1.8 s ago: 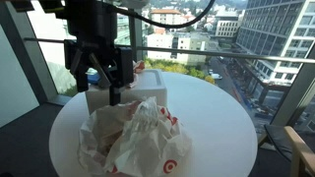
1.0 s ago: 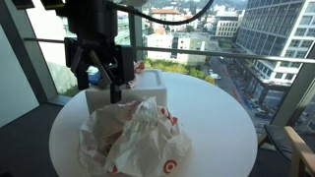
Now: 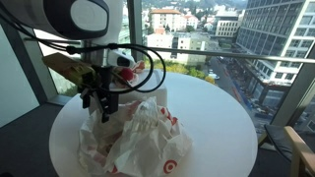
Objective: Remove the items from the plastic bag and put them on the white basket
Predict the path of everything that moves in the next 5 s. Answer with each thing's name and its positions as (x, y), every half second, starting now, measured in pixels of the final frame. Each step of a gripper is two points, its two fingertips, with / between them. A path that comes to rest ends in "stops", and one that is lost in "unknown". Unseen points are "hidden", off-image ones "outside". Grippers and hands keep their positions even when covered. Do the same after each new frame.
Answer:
small yellow toy: hidden hidden hidden hidden hidden hidden (99, 98) (123, 69) (145, 76) (154, 76) (155, 77)
brown bar with wire loop: (111, 144) (111, 144) (113, 146) (115, 145) (113, 147) (112, 149) stops
gripper: (105, 121)/(86, 108) (114, 139)/(97, 126) (125, 145)/(108, 134) (133, 145)/(116, 136) (131, 145)/(120, 138) (117, 149)/(108, 141) (107, 101)/(97, 99) (130, 65)/(120, 68) (153, 76)/(145, 78) (146, 72)/(132, 74) (131, 94)/(116, 93)

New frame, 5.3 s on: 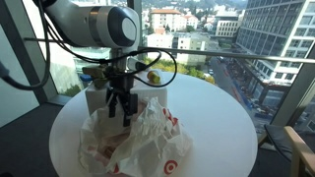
red and green toy strawberry: hidden hidden hidden hidden hidden hidden hidden (103, 135) (104, 93) (121, 58) (134, 57)
brown bar with wire loop: (111, 150) hidden (113, 152) (113, 153) (114, 153) (114, 154) (112, 155) (106, 159) stops
white plastic bag with red logos: (135, 140) (136, 141) (135, 140) (135, 140) (135, 140) (136, 141) (135, 141) (129, 141) stops
gripper: (127, 126)/(113, 118) (145, 142)/(131, 130) (133, 145)/(121, 130) (133, 147)/(122, 131) (139, 146)/(130, 130) (142, 153)/(136, 137) (139, 148)/(136, 140) (104, 146)/(102, 139) (101, 95)/(99, 94) (125, 57)/(119, 59) (139, 56)/(132, 58)

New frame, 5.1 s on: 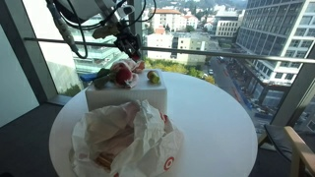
red and green toy strawberry: (135, 57) (139, 61) (143, 67) (149, 70) stops
gripper: (139, 56)/(132, 57) (142, 62)/(135, 61) (142, 66)/(134, 66) (134, 56)/(124, 57) (127, 62)/(122, 61) (126, 75)/(125, 70) (127, 74)/(126, 69) (122, 61)/(126, 55) (124, 96)/(134, 86) (110, 131)/(125, 115) (102, 152)/(119, 134)

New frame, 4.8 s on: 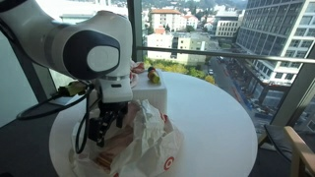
brown bar with wire loop: (105, 160) hidden hidden hidden hidden hidden (135, 153) stops
white plastic bag with red logos: (127, 141) (127, 141) (129, 142) (131, 144) (137, 139) (144, 131) (148, 137) (150, 141) stops
gripper: (101, 145)/(118, 128) (104, 167)/(121, 147) (114, 175)/(129, 157) (121, 171)/(126, 164) (125, 160)/(130, 153) (132, 145)/(137, 138) (136, 146)/(144, 135) (130, 150)/(143, 131) (130, 154)/(143, 134) (131, 156)/(144, 136) (140, 165)/(150, 143)

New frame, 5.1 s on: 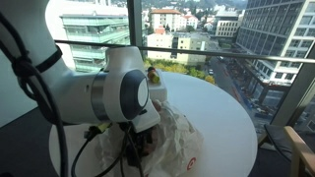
brown bar with wire loop: (135, 153) hidden hidden (136, 160) (137, 156) (140, 141) (141, 107) (126, 80) (118, 73) (127, 72) (126, 79)
gripper: (140, 166)/(148, 144) (138, 167)/(142, 144) (140, 165)/(141, 147) (139, 162)/(139, 151) (142, 158)/(142, 151) (141, 150)/(142, 142) (146, 111)/(148, 104) (127, 79)/(129, 72) (119, 72)/(120, 67) (128, 73)/(128, 69) (126, 81)/(127, 70)

